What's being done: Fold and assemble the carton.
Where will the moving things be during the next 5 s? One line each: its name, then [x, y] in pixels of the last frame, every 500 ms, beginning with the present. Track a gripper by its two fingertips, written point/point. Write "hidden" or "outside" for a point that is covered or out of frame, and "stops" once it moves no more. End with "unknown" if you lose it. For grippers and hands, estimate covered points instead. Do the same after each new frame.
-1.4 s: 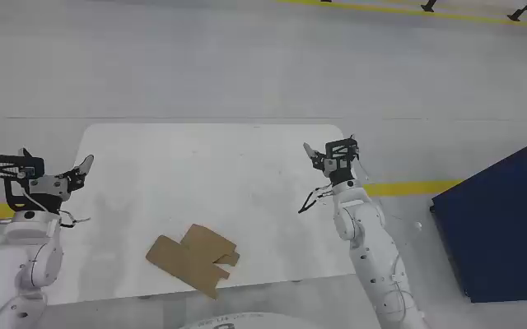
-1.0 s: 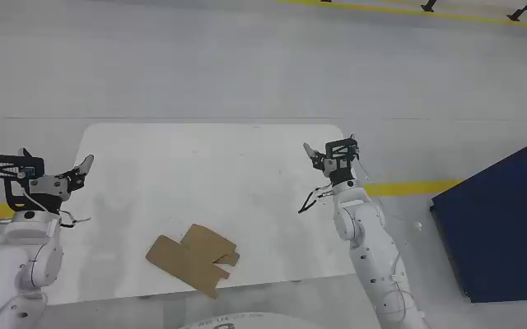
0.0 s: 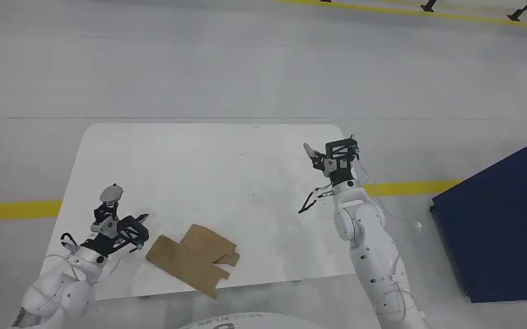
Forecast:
brown cardboard carton: [194, 258] [194, 258] [194, 258] [192, 259] [186, 265] [180, 271] stops
left gripper: [114, 186]/[148, 215] [156, 191]/[174, 221] [197, 196]/[200, 228] [222, 201]/[216, 235] [185, 201]/[190, 240] [148, 202]/[165, 246] [142, 230]/[153, 278] [148, 261]/[147, 311] [151, 271]/[147, 316] [169, 289]/[163, 322] [179, 297]/[173, 321]

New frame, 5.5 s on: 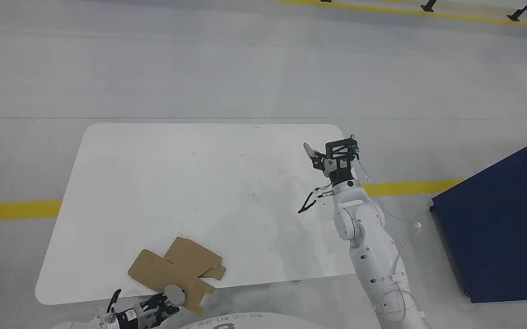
brown cardboard carton: [178, 273] [175, 273] [167, 267] [173, 228] [189, 203] [212, 188] [235, 173] [206, 62] [208, 64] [209, 56] [226, 82]
left gripper: [179, 290]/[176, 308] [179, 293]/[177, 297] [175, 288]/[174, 291] [186, 249]/[184, 252] [194, 220]/[193, 224] [200, 199]/[200, 202] [207, 177]/[207, 181] [163, 61]/[170, 64] [167, 63]/[174, 66] [169, 53]/[176, 57] [194, 79]/[202, 84]

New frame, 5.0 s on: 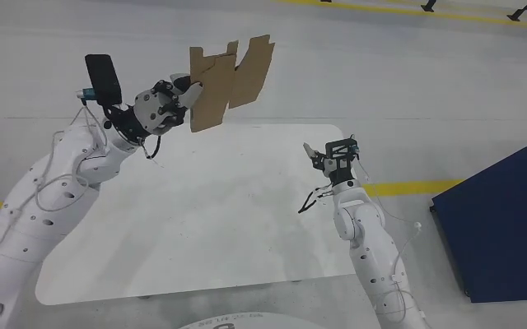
brown cardboard carton: [226, 82] [213, 101] [218, 111] [223, 121] [229, 126] [235, 127] [235, 124] [240, 116] [261, 105] [276, 100] [282, 95]
left gripper: [194, 79]/[202, 84] [187, 85]/[193, 88] [193, 93]/[198, 96] [200, 103]/[205, 106] [206, 106]/[211, 111] [200, 97]/[204, 102] [173, 68]/[154, 65] [153, 49]/[103, 36] stops
right gripper: [304, 143]/[353, 135] [276, 142]/[319, 128] [264, 145]/[295, 126] [260, 145]/[266, 125] [248, 144]/[253, 136] [243, 143]/[247, 142] [246, 140]/[249, 140] [254, 130]/[257, 132] [275, 115]/[275, 119] [283, 110]/[280, 114] [283, 107]/[280, 110]

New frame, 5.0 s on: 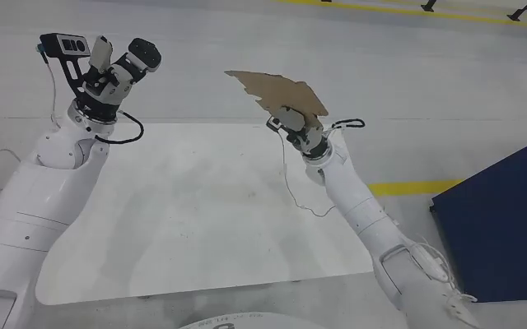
brown cardboard carton: [282, 95] [281, 89] [281, 89] [259, 89] [253, 84] [243, 103] [242, 108] [241, 115] [243, 116] [246, 115] [237, 124]
left gripper: [153, 49]/[103, 36] [153, 49]/[103, 36] [153, 49]/[103, 36] [153, 49]/[103, 36] [153, 49]/[103, 36] [153, 49]/[103, 36] [156, 53]/[123, 48] [185, 83]/[178, 85] [187, 79]/[178, 83] [196, 94]/[189, 103] [204, 107]/[198, 120]
right gripper: [283, 107]/[280, 110] [284, 104]/[282, 107] [284, 104]/[282, 107] [270, 97]/[267, 100] [269, 96]/[266, 99] [250, 117]/[251, 120] [244, 123]/[246, 126] [244, 131]/[246, 134] [246, 132]/[249, 135] [250, 130]/[253, 133] [242, 140]/[244, 143]

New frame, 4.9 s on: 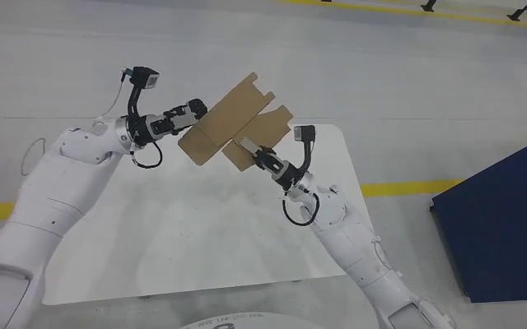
brown cardboard carton: [236, 123] [238, 125] [243, 123] [245, 120] [240, 110] [239, 112] [240, 115] [241, 106] [240, 105] [238, 114] [237, 124]
left gripper: [203, 105]/[197, 118] [206, 111]/[204, 125] [209, 118]/[211, 133] [210, 130]/[214, 136] [204, 126]/[207, 129] [207, 127]/[211, 131] [213, 130]/[217, 134] [210, 119]/[214, 123] [207, 113]/[210, 118] [208, 118]/[210, 122] [210, 122]/[211, 126]
right gripper: [241, 140]/[244, 142] [244, 142]/[247, 144] [249, 139]/[252, 141] [251, 137]/[255, 141] [263, 123]/[266, 137] [258, 112]/[263, 131] [251, 108]/[257, 127] [250, 106]/[255, 126] [256, 106]/[258, 126] [264, 107]/[262, 126] [273, 108]/[266, 126]

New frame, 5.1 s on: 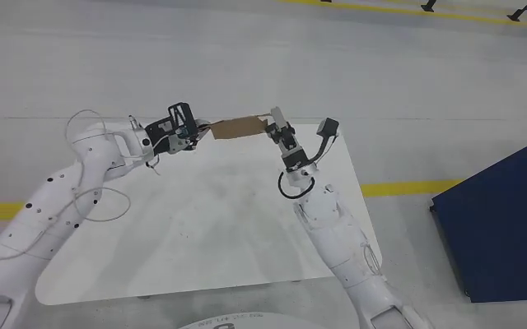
brown cardboard carton: [236, 126] [234, 120] [234, 117] [235, 119] [237, 121] [237, 120] [241, 114] [249, 107] [254, 98] [254, 96] [246, 101]
left gripper: [210, 123]/[211, 127] [204, 117]/[205, 120] [202, 114]/[202, 117] [204, 116]/[204, 119] [207, 118]/[207, 121] [206, 117]/[206, 121] [190, 101]/[203, 125] [181, 99]/[203, 144] [208, 112]/[224, 162] [211, 108]/[230, 159] [216, 109]/[232, 156]
right gripper: [274, 108]/[267, 126] [289, 113]/[271, 131] [294, 116]/[272, 134] [285, 115]/[267, 133] [276, 114]/[262, 133] [269, 119]/[263, 129] [275, 119]/[273, 125] [291, 116]/[289, 121] [296, 107]/[294, 112] [297, 104]/[295, 109] [290, 107]/[287, 112]

